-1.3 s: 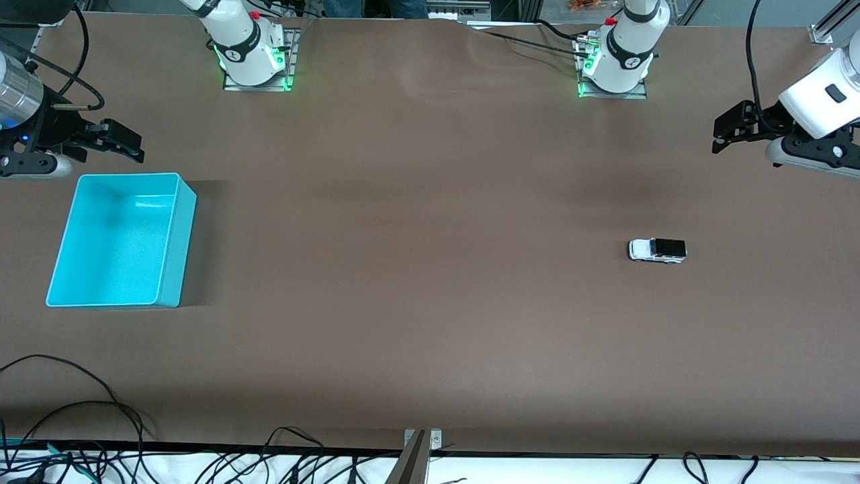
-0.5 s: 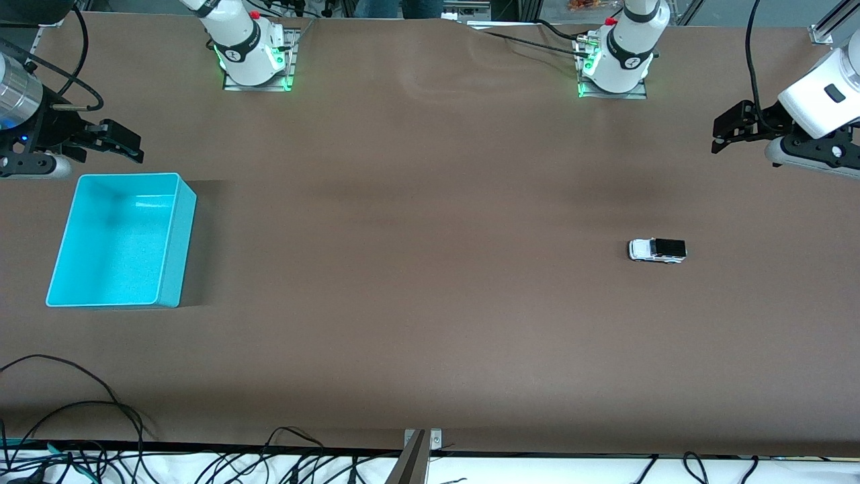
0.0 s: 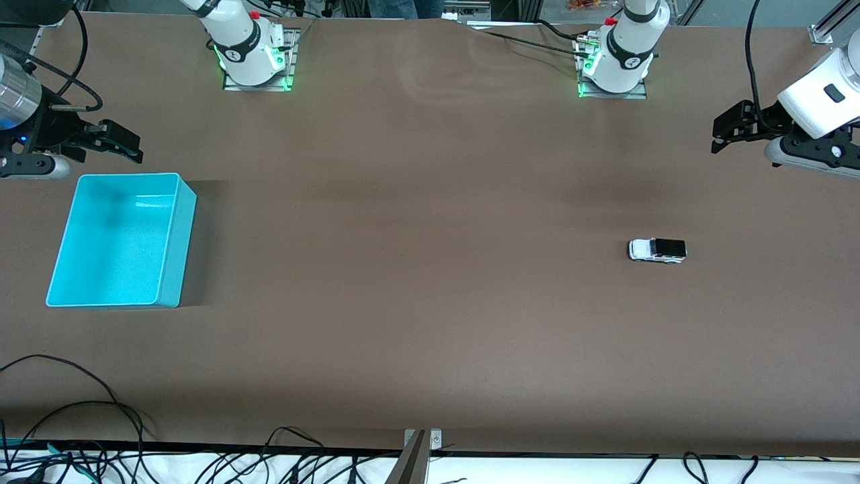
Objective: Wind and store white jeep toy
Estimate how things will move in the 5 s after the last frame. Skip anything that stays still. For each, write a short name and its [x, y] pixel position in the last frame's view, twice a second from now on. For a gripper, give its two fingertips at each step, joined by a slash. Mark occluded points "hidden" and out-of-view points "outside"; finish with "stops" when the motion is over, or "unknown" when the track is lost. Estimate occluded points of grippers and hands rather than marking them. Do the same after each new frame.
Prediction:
robot's left gripper: [716, 148]/[772, 160] [716, 148]/[772, 160] [716, 148]/[772, 160] [716, 148]/[772, 160] [717, 148]/[773, 160] [723, 146]/[777, 169] [724, 150]/[768, 187] [760, 175]/[792, 221] [746, 193]/[770, 239] [715, 219]/[725, 262] [704, 242]/[715, 284]

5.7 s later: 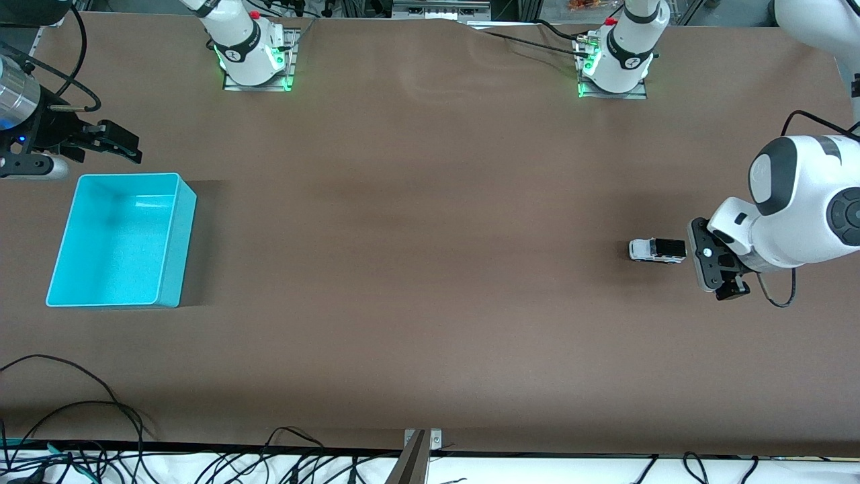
white jeep toy: [657, 250] [657, 250] [657, 250] [657, 250] [657, 250] [664, 250] [673, 249] [688, 248] [721, 243] [734, 239] [739, 239]
robot's left gripper: [698, 244]/[708, 285] [683, 230]/[692, 268] [673, 220]/[683, 256] [663, 229]/[670, 262] [663, 233]/[669, 266] [660, 243]/[663, 261] [662, 243]/[665, 261] [693, 239]/[696, 257] [728, 234]/[731, 251] [738, 230]/[741, 248] [744, 230]/[748, 248]

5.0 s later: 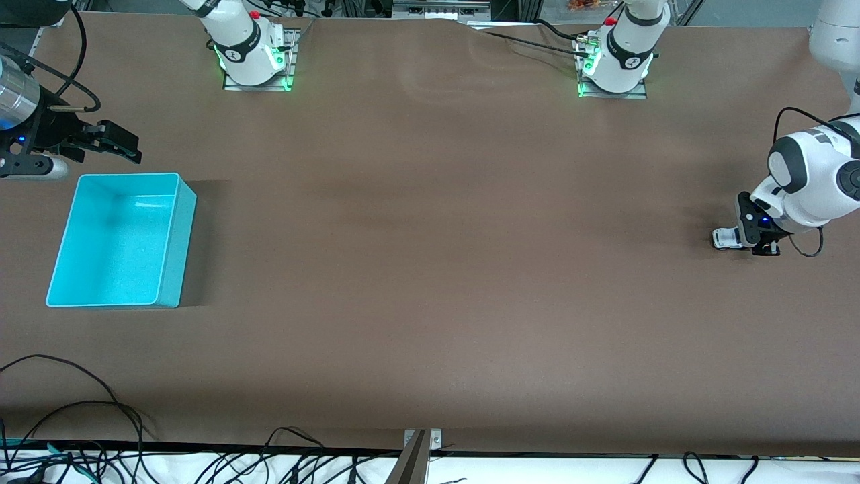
white jeep toy: [739, 239] [730, 238] [694, 238] [659, 237] [623, 237] [587, 237] [550, 237] [525, 237] [501, 237] [493, 237] [493, 237]
robot's left gripper: [744, 230]/[748, 248] [749, 220]/[754, 253] [757, 227]/[765, 263] [734, 226]/[750, 263] [713, 210]/[738, 246] [698, 203]/[726, 238] [693, 198]/[722, 233] [692, 198]/[721, 233] [691, 197]/[722, 231] [694, 169]/[742, 191] [726, 150]/[783, 163]
robot's right gripper: [84, 158]/[137, 159] [84, 158]/[137, 159] [84, 158]/[136, 159] [84, 158]/[136, 159] [84, 158]/[136, 159] [84, 158]/[136, 159] [84, 158]/[136, 159] [84, 158]/[136, 159] [84, 159]/[137, 159] [156, 165]/[207, 157] [238, 157]/[286, 139]

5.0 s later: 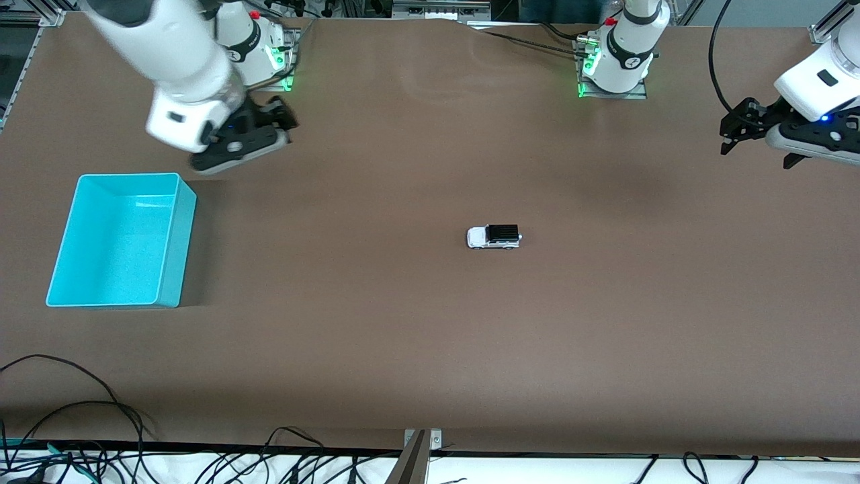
white jeep toy: [493, 237] [493, 237] [493, 237] [493, 237] [493, 237] [493, 237] [493, 237] [493, 237] [493, 238] [487, 241] [477, 245]
robot's left gripper: [726, 150]/[783, 163] [718, 154]/[770, 157] [719, 163]/[771, 164] [712, 192]/[760, 191] [717, 193]/[766, 192] [717, 193]/[766, 192] [717, 193]/[766, 192] [718, 192]/[767, 192] [726, 192]/[775, 190] stops
robot's right gripper: [238, 157]/[286, 139] [348, 157]/[393, 142] [444, 170]/[484, 155] [474, 193]/[503, 169] [484, 223]/[502, 195] [480, 242]/[493, 213] [483, 242]/[489, 212] [485, 247]/[489, 217] [489, 253]/[492, 224] [491, 252]/[493, 233] [482, 256]/[487, 235]

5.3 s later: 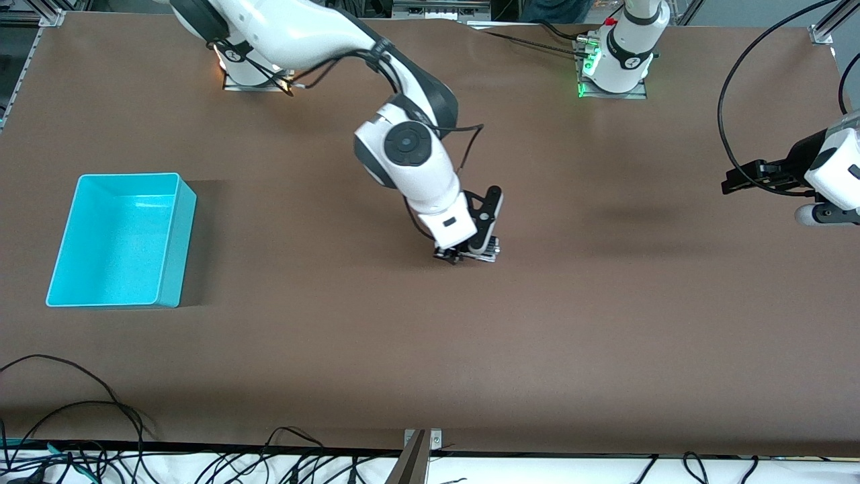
white jeep toy: [470, 247] [396, 237] [272, 220] [172, 207] [132, 205] [129, 210] [134, 213] [143, 213] stops
robot's left gripper: [726, 187]/[775, 186] [736, 188]/[787, 186] [733, 187]/[784, 186] [731, 184]/[782, 183] [734, 184]/[785, 183] [744, 195]/[795, 192] stops
robot's right gripper: [457, 256]/[466, 233] [379, 245]/[390, 219] [253, 239]/[263, 209] [150, 221]/[159, 194] [123, 220]/[129, 196] [121, 226]/[126, 203] [128, 227]/[133, 205] [138, 225]/[142, 204] [134, 231]/[139, 197] [113, 240]/[122, 202] [98, 227]/[115, 186]

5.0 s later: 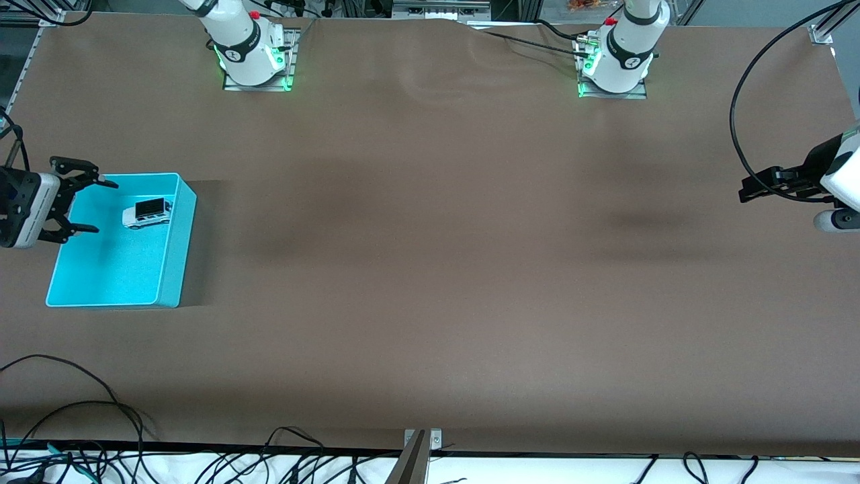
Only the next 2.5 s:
robot's right gripper: [98, 227]/[115, 186] [88, 218]/[118, 183] [96, 194]/[144, 176] [73, 183]/[128, 176] stops

